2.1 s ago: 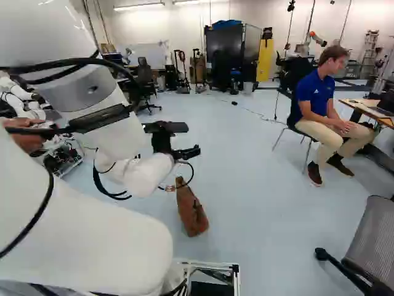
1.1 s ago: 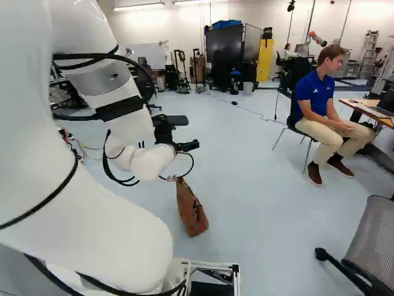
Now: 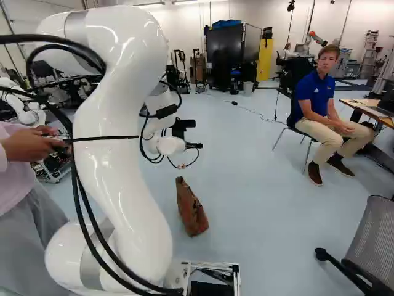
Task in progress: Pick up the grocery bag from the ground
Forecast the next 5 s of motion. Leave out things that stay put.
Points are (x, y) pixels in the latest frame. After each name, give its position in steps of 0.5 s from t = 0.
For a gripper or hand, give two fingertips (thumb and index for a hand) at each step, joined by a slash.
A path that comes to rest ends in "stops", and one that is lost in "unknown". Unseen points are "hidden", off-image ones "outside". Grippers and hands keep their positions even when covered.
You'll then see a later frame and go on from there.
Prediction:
brown paper grocery bag: (191, 208) (191, 208) (191, 208) (191, 208) (191, 208) (192, 209) (193, 210) (195, 211) (195, 211) (196, 207) (195, 201)
black robot gripper: (174, 146)/(202, 146) (176, 161)/(202, 160) (178, 175)/(203, 173) (180, 186)/(204, 183) (183, 192)/(204, 189) (185, 198)/(205, 195) (188, 202)/(202, 199) (191, 203)/(198, 202) (193, 203)/(196, 202) (193, 198)/(196, 197) (192, 191)/(195, 190)
operator's left hand: (50, 129)/(58, 132) (51, 130)/(60, 133) (52, 132)/(61, 135) (52, 133)/(61, 136) (50, 134)/(59, 137) (53, 133)/(62, 137) (51, 131)/(60, 135) (48, 130)/(55, 133) (43, 127)/(54, 131) (36, 125)/(49, 130) outside
operator's right hand: (57, 140)/(68, 146) (54, 138)/(69, 146) (52, 135)/(70, 146) (50, 135)/(69, 147) (47, 136)/(68, 148) (49, 134)/(70, 148) (51, 135)/(72, 148) (54, 134)/(72, 147) (57, 131)/(70, 141) (57, 130)/(71, 142) (54, 147)/(66, 157)

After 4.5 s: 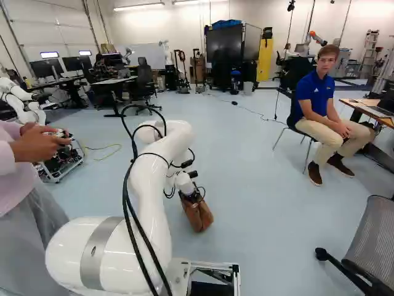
brown paper grocery bag: (196, 207) (195, 201) (194, 194) (193, 188) (193, 180) (191, 171) (190, 163) (190, 159) (190, 158) (189, 153) (186, 145)
black robot gripper: (193, 198)/(196, 197) (192, 191)/(195, 190) (191, 184)/(194, 183) (190, 177)/(193, 176) (190, 168)/(193, 167) (188, 158)/(191, 158) (187, 149)/(190, 148) (187, 145)/(190, 144) (186, 144)/(189, 143) (185, 142)/(188, 141) (181, 138)/(184, 138)
operator's left hand: (36, 125)/(49, 130) outside outside outside outside outside (17, 133)/(28, 139) (11, 123)/(25, 129) (12, 119)/(25, 125) (7, 121)/(18, 128) outside
operator's right hand: (57, 130)/(71, 142) (54, 147)/(66, 157) (51, 163)/(61, 173) (49, 179)/(56, 188) (69, 173)/(78, 184) (34, 190)/(46, 199) (9, 178)/(25, 184) (6, 141)/(20, 147) (5, 130)/(17, 136) (3, 134)/(15, 139) outside

